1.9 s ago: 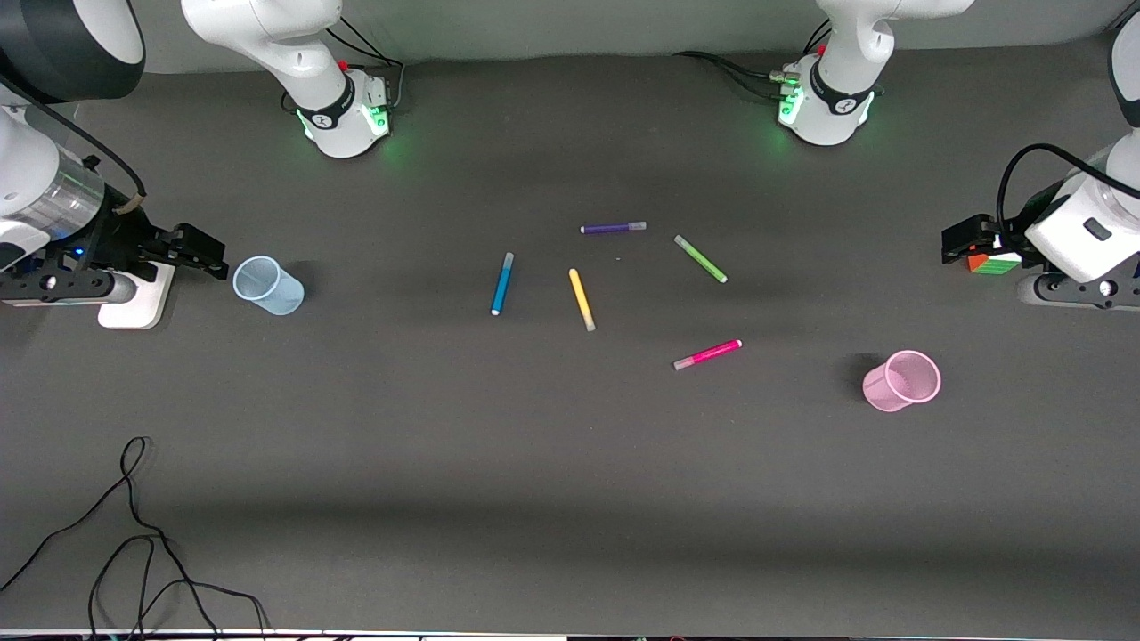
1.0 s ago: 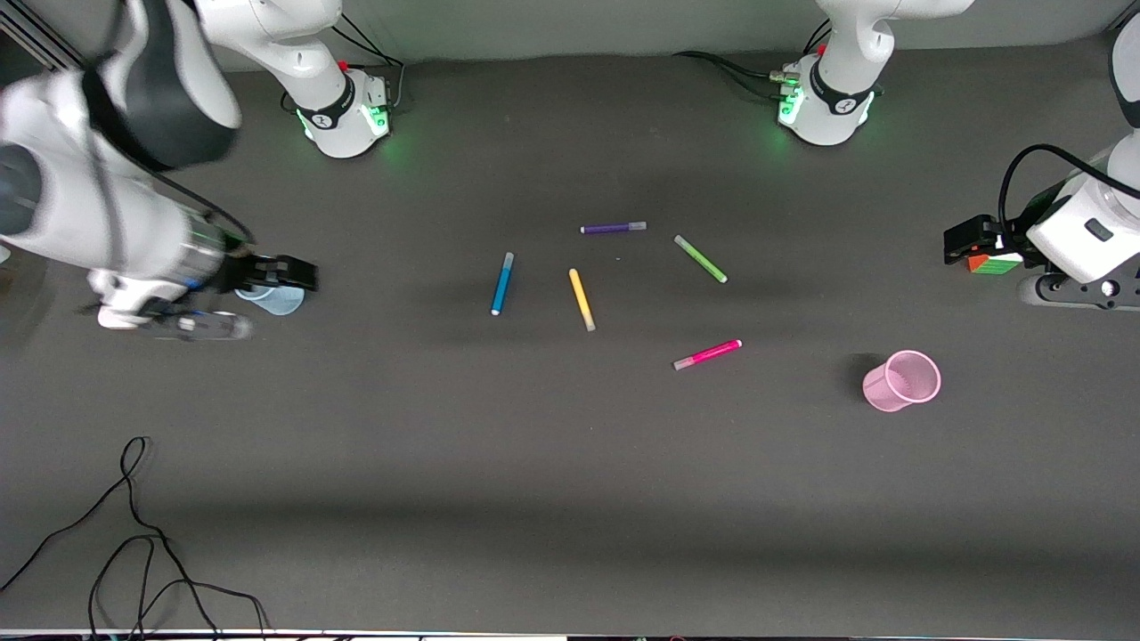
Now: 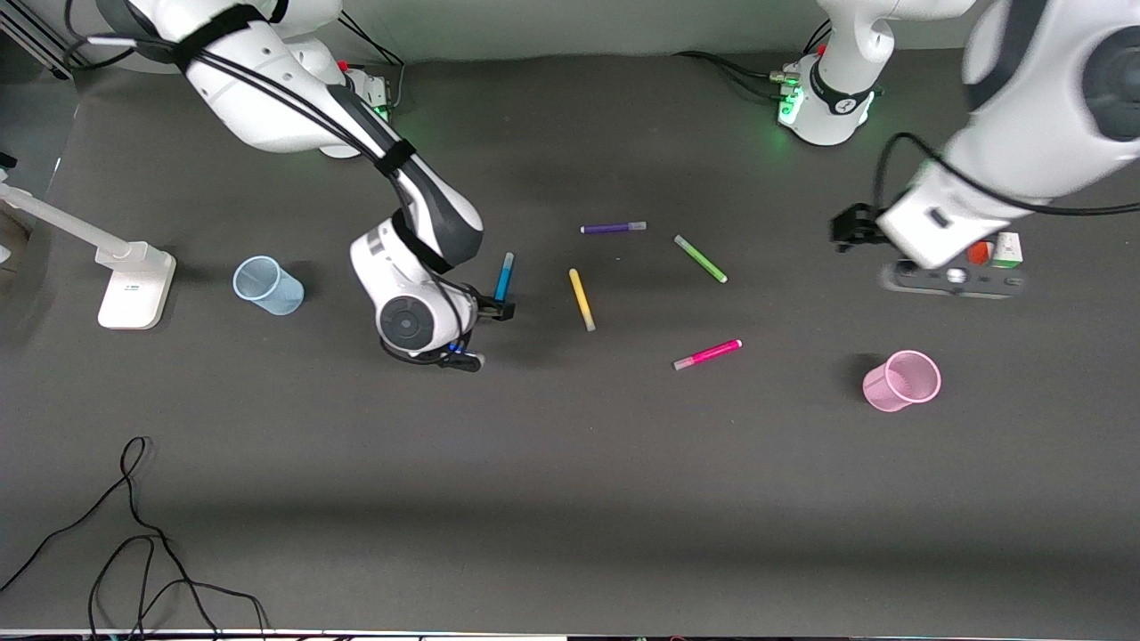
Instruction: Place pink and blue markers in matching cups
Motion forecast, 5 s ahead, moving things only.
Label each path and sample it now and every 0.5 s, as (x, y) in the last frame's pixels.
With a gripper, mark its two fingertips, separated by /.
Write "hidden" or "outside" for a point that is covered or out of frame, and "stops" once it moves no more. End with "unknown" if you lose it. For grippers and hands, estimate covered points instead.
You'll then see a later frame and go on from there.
blue marker: (502, 283) (502, 283) (502, 283) (504, 285) (468, 287) (333, 299) (253, 292) (235, 278) (241, 282) (257, 288) (264, 287)
robot's left gripper: (846, 246)/(916, 251) (772, 240)/(838, 249) (762, 240)/(826, 258) (745, 235)/(796, 277) (741, 253)/(784, 299) (731, 284)/(767, 324) (720, 308)/(752, 346) (717, 326)/(748, 361) (719, 332)/(742, 358) (723, 339)/(735, 351) (725, 344)/(732, 350)
robot's right gripper: (455, 293)/(501, 303) (474, 291)/(515, 303) (489, 293)/(507, 299) (495, 297)/(502, 299) (459, 300)/(467, 302) (336, 316)/(345, 317) (237, 311)/(248, 311) (226, 292)/(236, 292) (234, 304)/(244, 304) (233, 306)/(252, 305) (211, 303)/(261, 302)

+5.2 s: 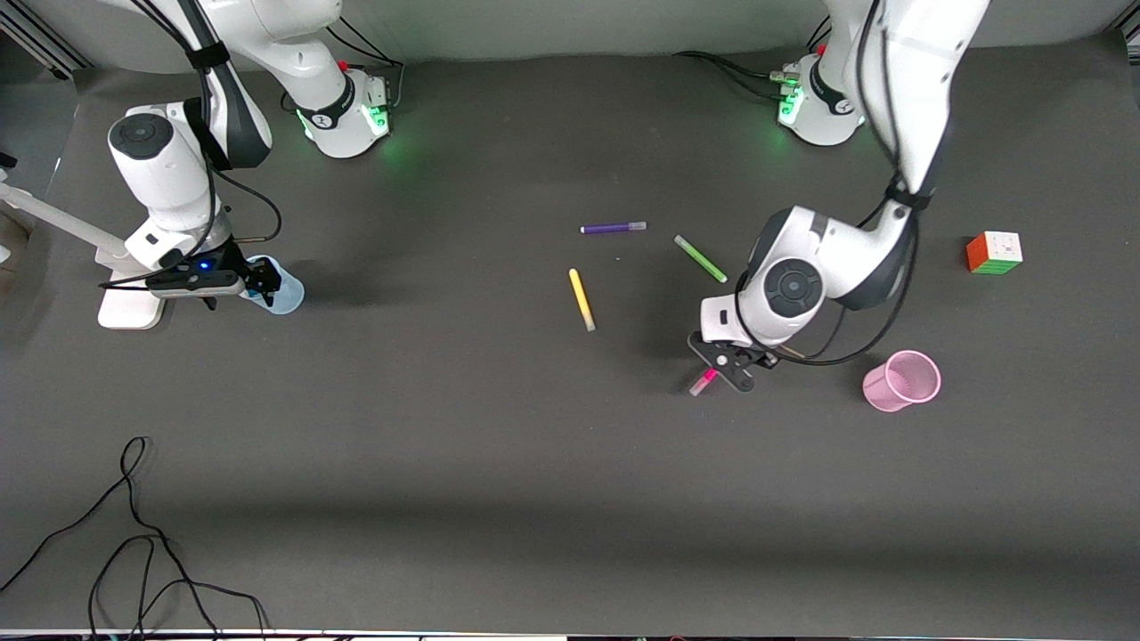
pink marker: (714, 370) (854, 321) (966, 306) (964, 332) (925, 362) (911, 363) (905, 372) (899, 381) stops
robot's left gripper: (732, 344)/(739, 350) (867, 275)/(877, 281) (985, 257)/(997, 260) (958, 289)/(970, 289) (922, 312)/(933, 312) (911, 308)/(921, 308) (904, 309)/(920, 309) (903, 316)/(959, 316) (933, 317)/(997, 317) (963, 297)/(1035, 303) (950, 260)/(1024, 268)
robot's right gripper: (215, 307)/(268, 304) (224, 299)/(281, 298) (185, 272)/(246, 274) (187, 275)/(246, 277) (195, 276)/(253, 279) (197, 275)/(255, 277) (195, 280)/(253, 284) (196, 284)/(254, 287) (182, 283)/(241, 285) (172, 266)/(233, 265) (164, 271)/(227, 270)

